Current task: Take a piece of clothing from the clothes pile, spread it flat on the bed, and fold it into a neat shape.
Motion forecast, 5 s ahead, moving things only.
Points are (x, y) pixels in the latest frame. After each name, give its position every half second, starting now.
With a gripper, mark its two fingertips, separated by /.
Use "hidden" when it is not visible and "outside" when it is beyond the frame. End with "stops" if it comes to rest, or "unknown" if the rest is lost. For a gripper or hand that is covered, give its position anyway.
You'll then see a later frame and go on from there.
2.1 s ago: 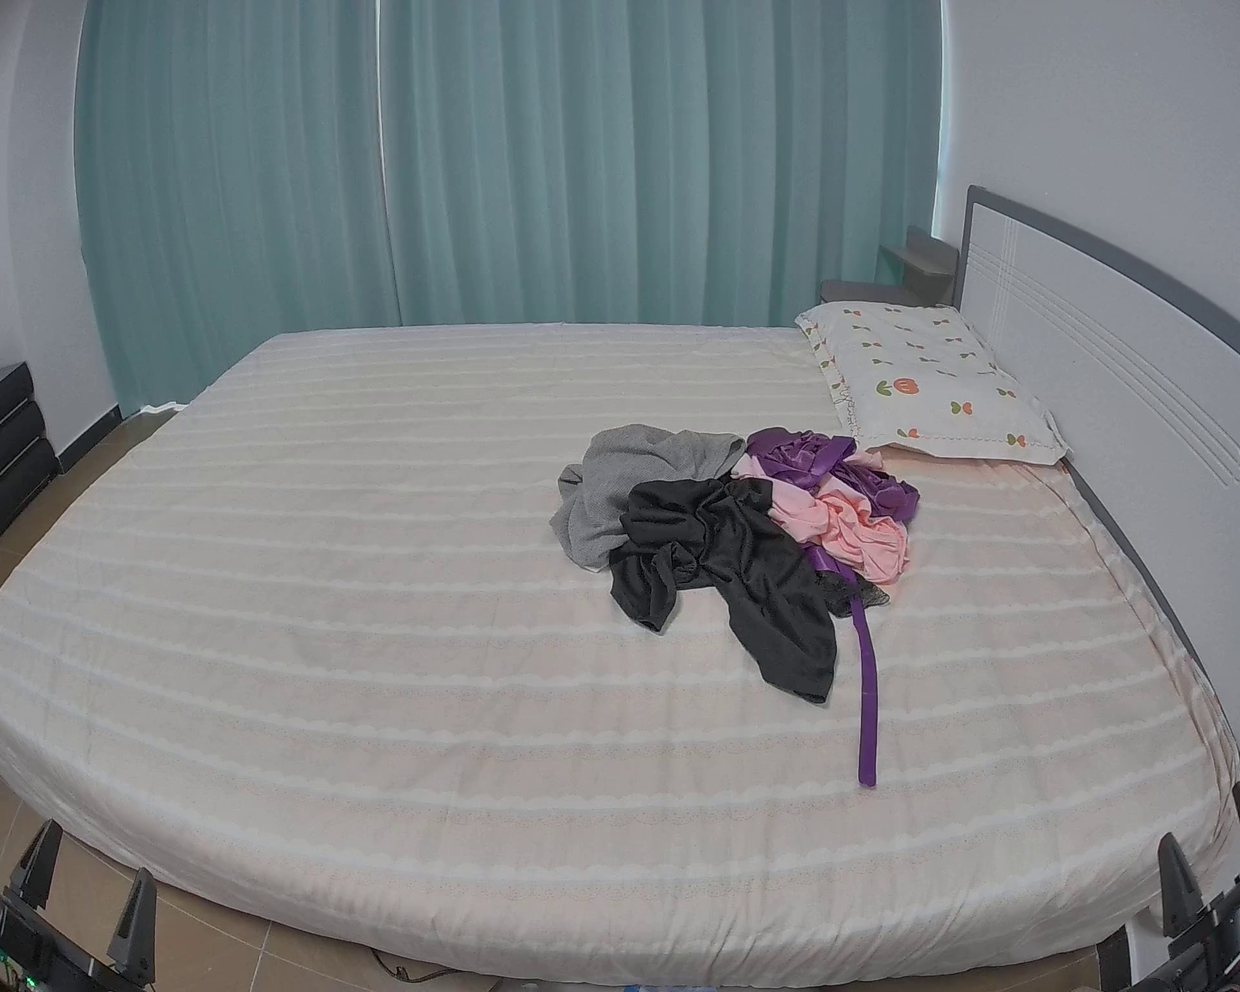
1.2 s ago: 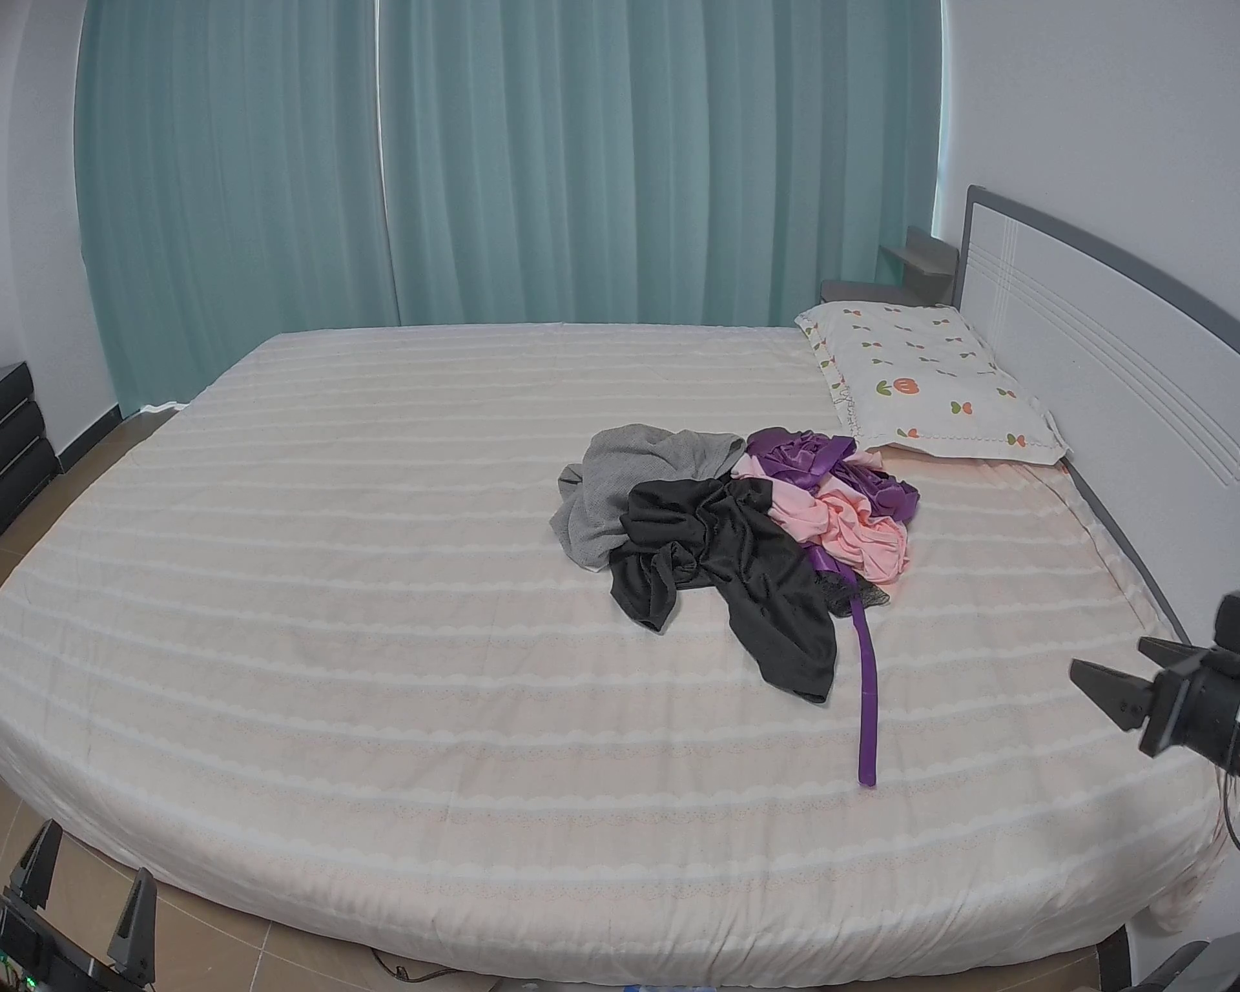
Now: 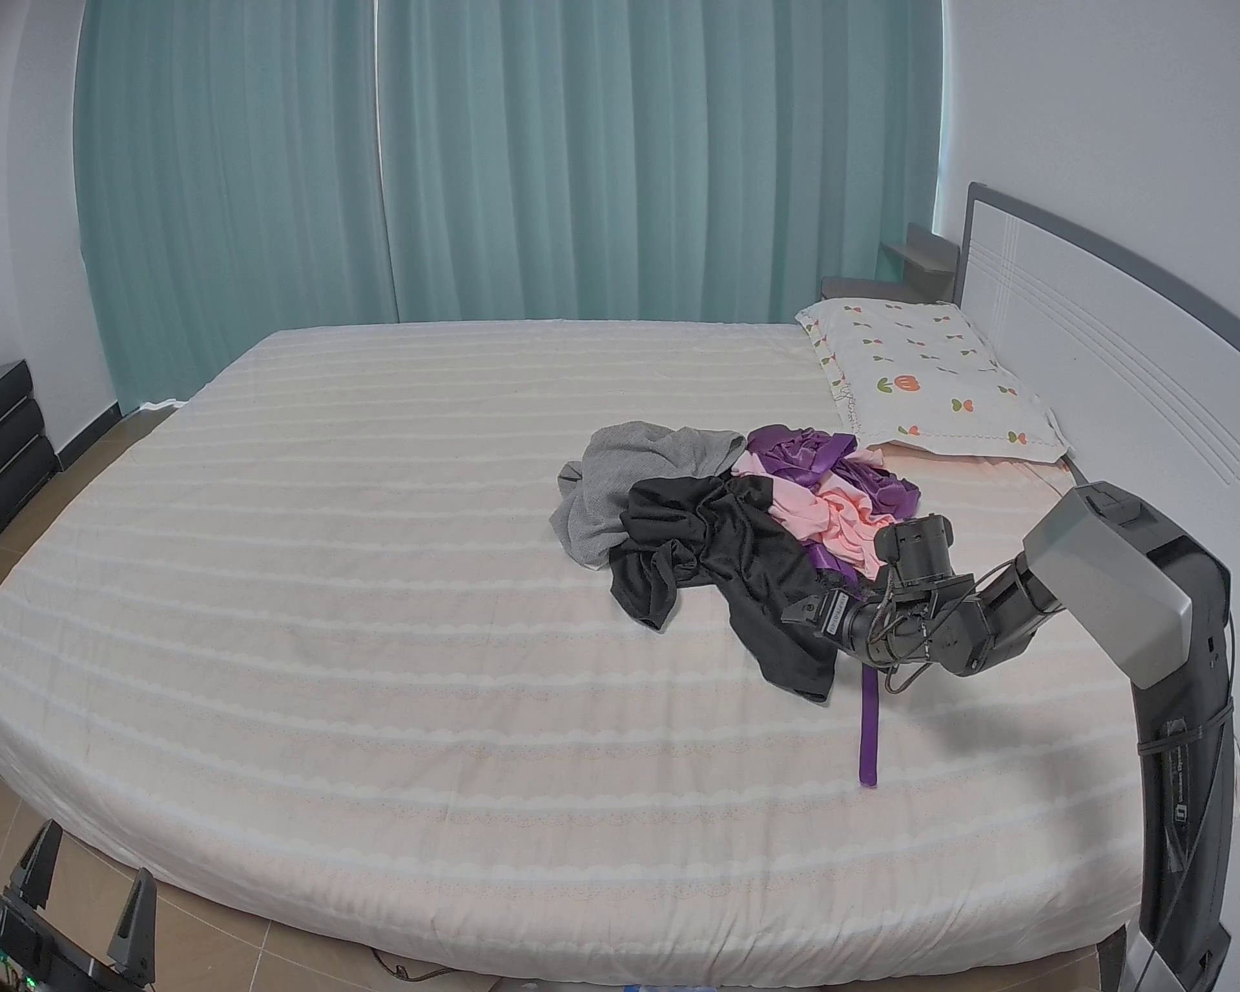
black T-shirt: (734, 572) (734, 572) (732, 568) (721, 546) (763, 498) (783, 511) (773, 508) (765, 516) (760, 520) (757, 518) (765, 504)
robot's left gripper: (60, 826)/(147, 873) (60, 826)/(147, 873) (60, 826)/(147, 873) (60, 826)/(147, 873) (60, 826)/(148, 873) (22, 784)/(103, 838) (107, 737)/(195, 790) (285, 749)/(381, 797) (492, 733)/(597, 755) (599, 684)/(702, 687) (613, 637)/(703, 630)
robot's right gripper: (788, 621)/(850, 654) (767, 635)/(828, 667) (779, 640)/(783, 642) (799, 538)/(802, 542) (830, 341)/(832, 346) (835, 255)/(838, 260) (817, 257)/(819, 263) (801, 270)/(803, 276) (788, 280)/(790, 286) (779, 271)/(782, 276) (793, 248)/(796, 254)

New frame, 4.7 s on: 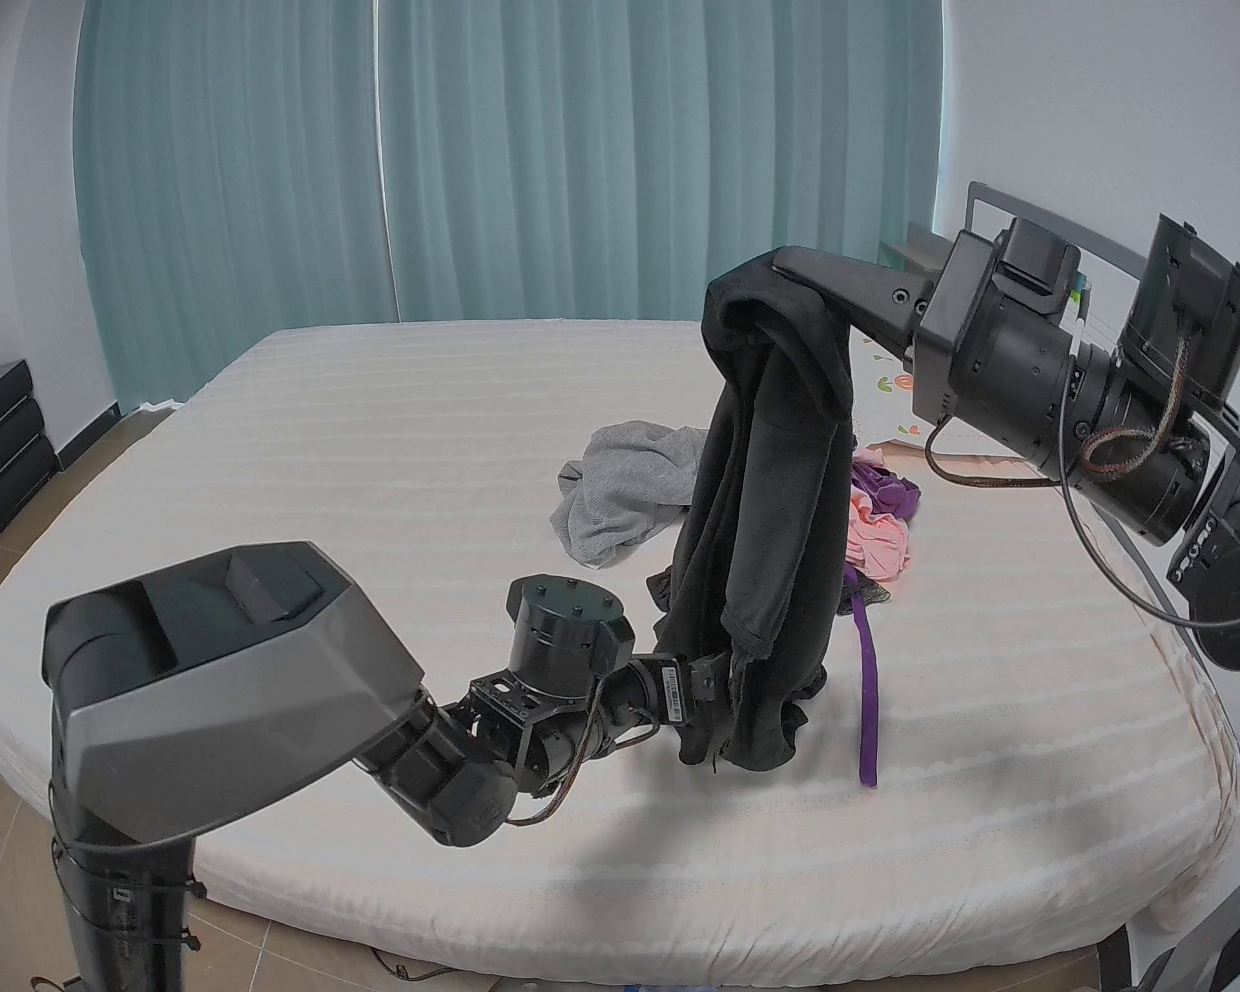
black T-shirt: (756, 515) (771, 496) (792, 521) (763, 605) (738, 636) (712, 667) (693, 691) (699, 689) (704, 686) (711, 683) (722, 678)
robot's left gripper: (619, 658)/(717, 656) (610, 649)/(696, 642) (624, 666)/(631, 665) (541, 572)/(548, 569) (490, 556)/(497, 552) (528, 630)/(535, 627) (522, 662)/(528, 659) (522, 659)/(528, 655) (500, 642)/(505, 638) (490, 633)/(495, 629) (480, 625)/(485, 620)
robot's right gripper: (782, 265)/(785, 271) (807, 228)/(809, 234) (850, 258)/(852, 263) (832, 340)/(835, 344) (823, 440)/(826, 444) (773, 542)/(776, 546) (769, 593)/(773, 597) (768, 597)/(771, 601) (775, 585)/(778, 589) (786, 558)/(788, 562) (787, 553)/(790, 558)

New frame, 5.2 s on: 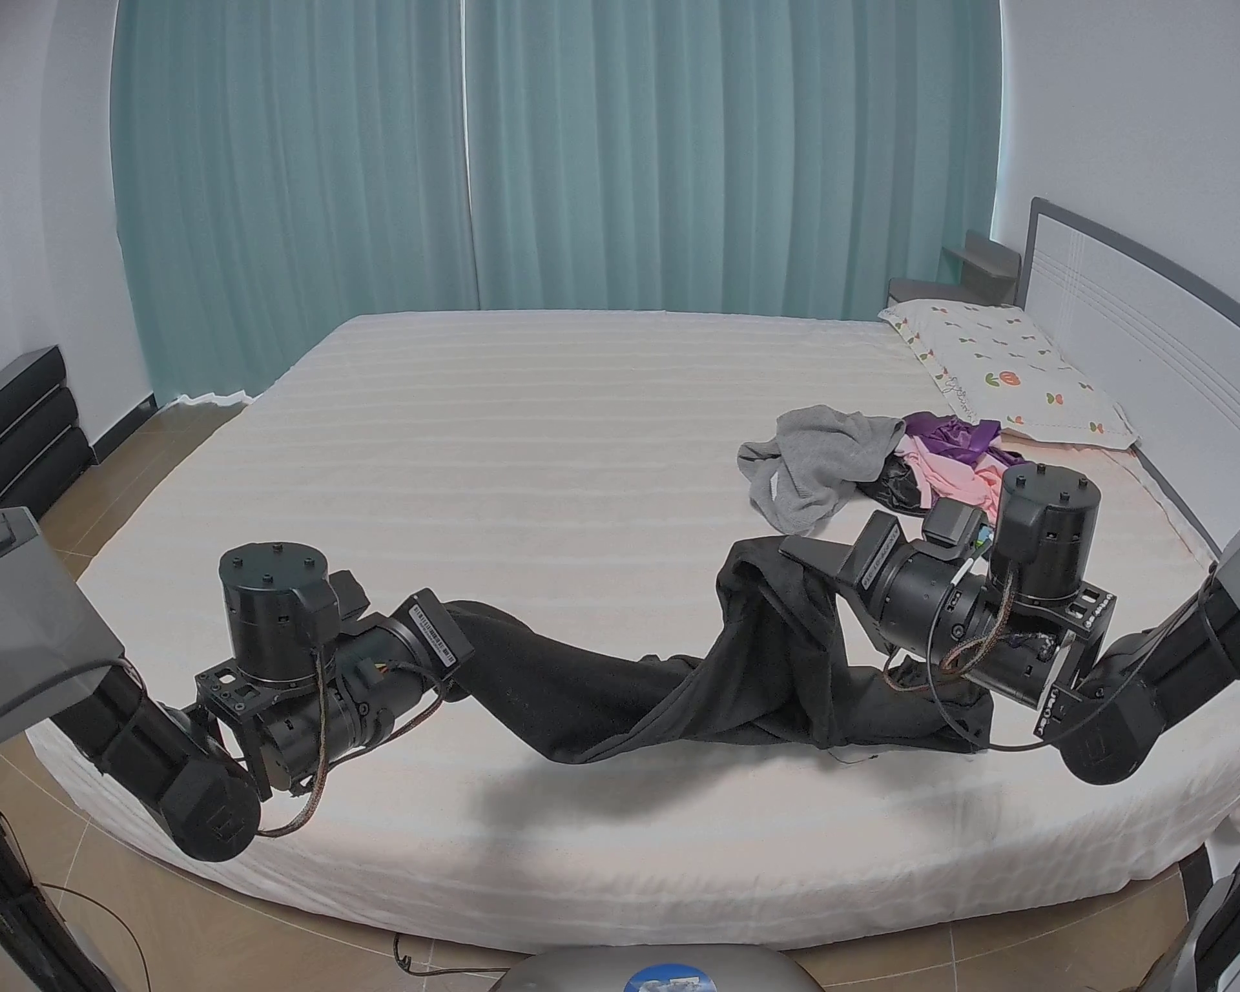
black T-shirt: (727, 676) (733, 671) (740, 667) (747, 644) (754, 549) (732, 532) (713, 605) (707, 695) (701, 734) stops
robot's left gripper: (474, 619)/(480, 615) (470, 613)/(475, 609) (471, 615)/(476, 610) (467, 596)/(472, 591) (433, 527)/(439, 522) (446, 385)/(452, 379) (501, 457)/(506, 453) (526, 574)/(531, 571) (461, 655)/(521, 605) (428, 722)/(491, 668) (414, 726)/(482, 669)
robot's right gripper: (788, 551)/(791, 555) (795, 536)/(797, 540) (797, 539)/(800, 543) (836, 485)/(838, 489) (981, 278)/(982, 284) (939, 219)/(942, 225) (836, 324)/(840, 327) (800, 474)/(807, 478) (802, 545)/(864, 577) (821, 567)/(882, 602) (802, 622)/(869, 653)

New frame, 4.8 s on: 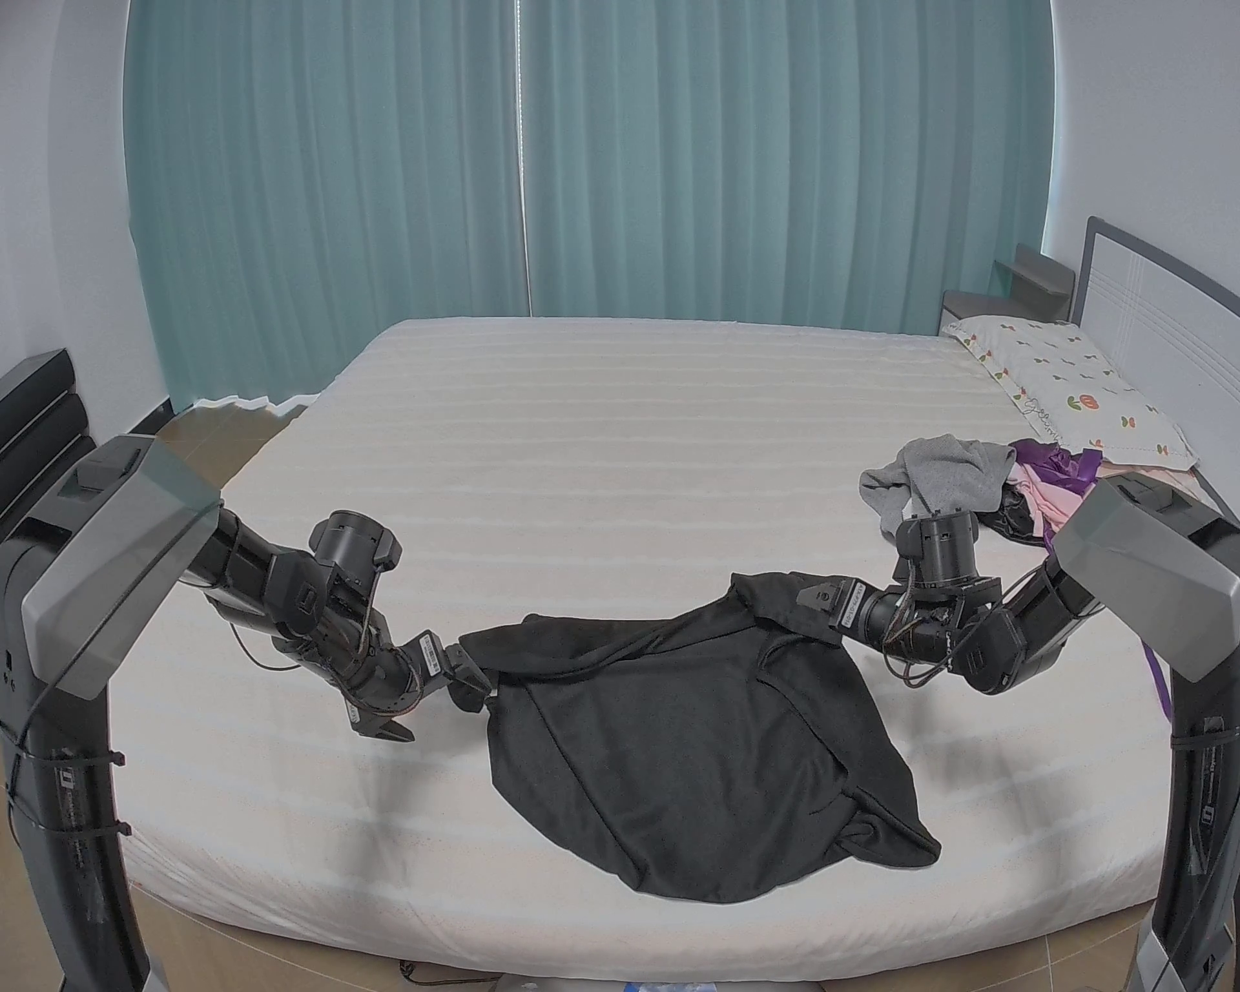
robot's left gripper: (414, 736)/(487, 692) (413, 710)/(466, 642) (367, 739)/(388, 656) (362, 738)/(383, 654) (367, 730)/(388, 647) (368, 732)/(389, 650) (369, 732)/(391, 651) (370, 734)/(392, 652) (371, 734)/(393, 652) (373, 735)/(396, 654) (394, 733)/(427, 659)
robot's right gripper: (806, 602)/(870, 635) (793, 643)/(865, 670) (776, 646)/(851, 666) (756, 640)/(832, 657) (744, 632)/(817, 647) (793, 638)/(797, 639) (889, 566)/(893, 568) (891, 566)/(944, 601) (899, 651)/(954, 678) (908, 723)/(963, 740) (916, 710)/(963, 745)

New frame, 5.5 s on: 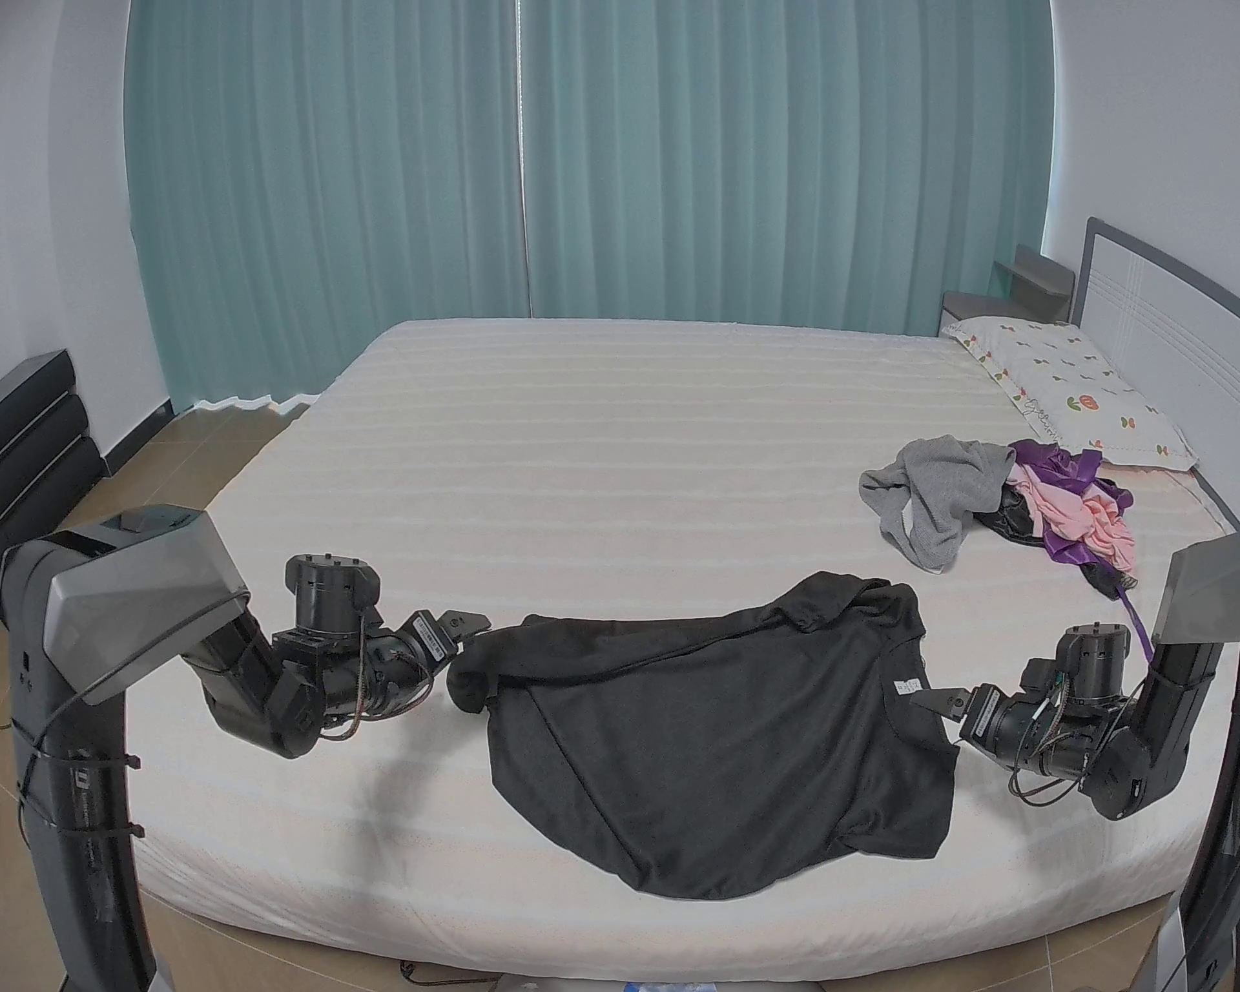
robot's left gripper: (432, 677)/(487, 625) (479, 628)/(490, 619) (478, 513)/(482, 510) (450, 561)/(504, 515) (422, 659)/(474, 601) (411, 696)/(447, 624) (409, 726)/(443, 655) stops
robot's right gripper: (915, 701)/(962, 736) (914, 699)/(961, 733) (912, 699)/(959, 734) (910, 692)/(957, 728) (876, 643)/(926, 680) (801, 586)/(860, 624) (777, 585)/(836, 621) (795, 456)/(839, 504) (848, 506)/(897, 544) (876, 547)/(927, 577) (880, 588)/(898, 599)

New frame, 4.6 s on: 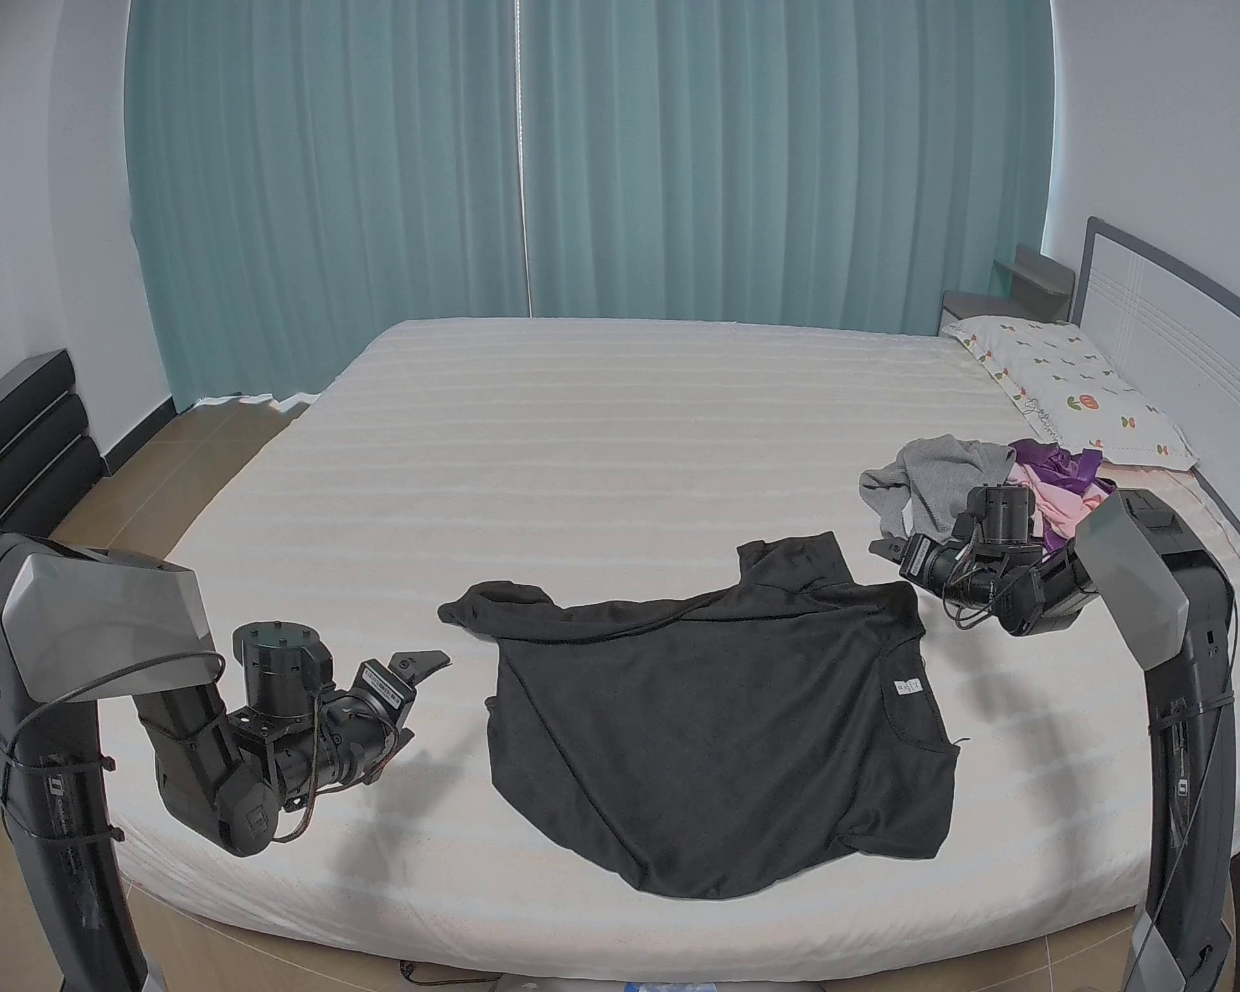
black T-shirt: (719, 717) (719, 717) (727, 701) (730, 694) (730, 694) (729, 696) (721, 705) (710, 714) stops
robot's left gripper: (410, 732)/(445, 661) (410, 733)/(445, 662) (410, 732)/(445, 661) (417, 737)/(459, 671) (453, 753)/(513, 703) (492, 736)/(557, 702) (499, 757)/(504, 755) (421, 790)/(426, 788) (414, 772)/(419, 770) (411, 734)/(415, 731) (420, 743)/(424, 740)
robot's right gripper: (873, 552)/(924, 582) (889, 588)/(894, 591) (921, 554)/(923, 556) (933, 548)/(948, 557) (920, 555)/(964, 595) (942, 595)/(983, 639) (948, 675)/(991, 713) (914, 719)/(961, 749) (922, 709)/(925, 711) (920, 642)/(924, 645) (909, 702)/(958, 740)

